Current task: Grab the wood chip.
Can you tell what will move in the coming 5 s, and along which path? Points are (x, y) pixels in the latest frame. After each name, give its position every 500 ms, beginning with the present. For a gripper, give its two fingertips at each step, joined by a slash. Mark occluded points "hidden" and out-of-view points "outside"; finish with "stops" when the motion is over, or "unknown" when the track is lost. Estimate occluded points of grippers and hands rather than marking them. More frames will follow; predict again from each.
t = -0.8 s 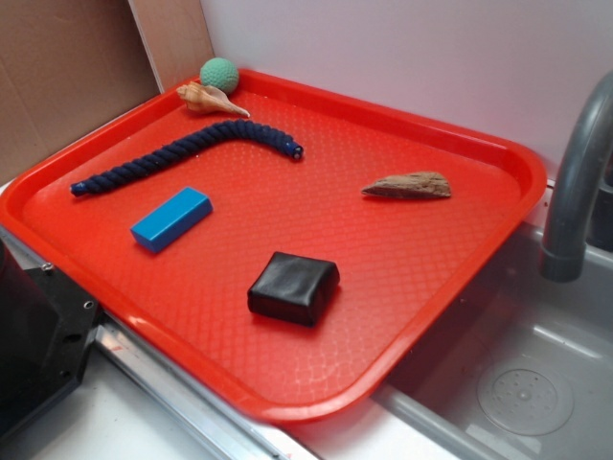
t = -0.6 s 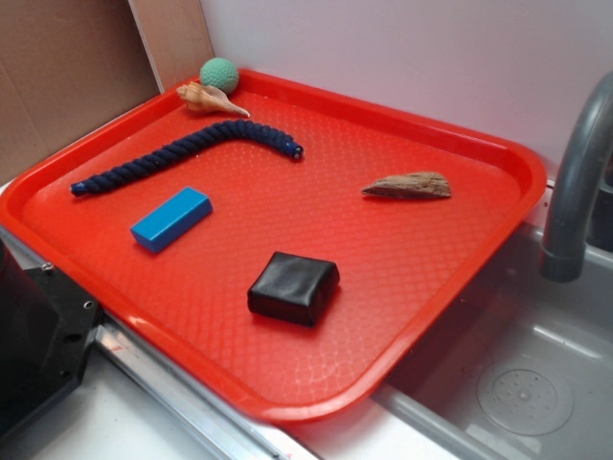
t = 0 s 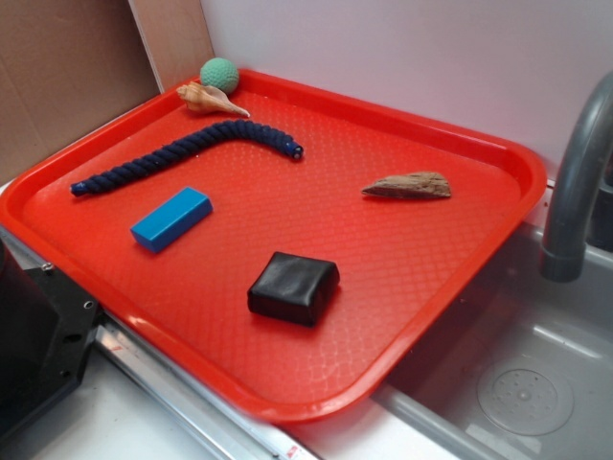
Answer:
brown wood chip: (410, 186) (410, 186) (410, 186) (410, 186) (410, 186) (410, 186) (410, 186) (413, 186) (417, 183) (398, 190) (379, 119)
robot's right gripper: outside outside/(338, 8) (337, 22)/(351, 52) (340, 69)/(361, 108) (350, 75)/(369, 116) (414, 84)/(435, 124) (384, 149)/(399, 192) (411, 167)/(426, 212) (435, 173)/(446, 204) (411, 187)/(422, 211) (379, 108)/(399, 127)

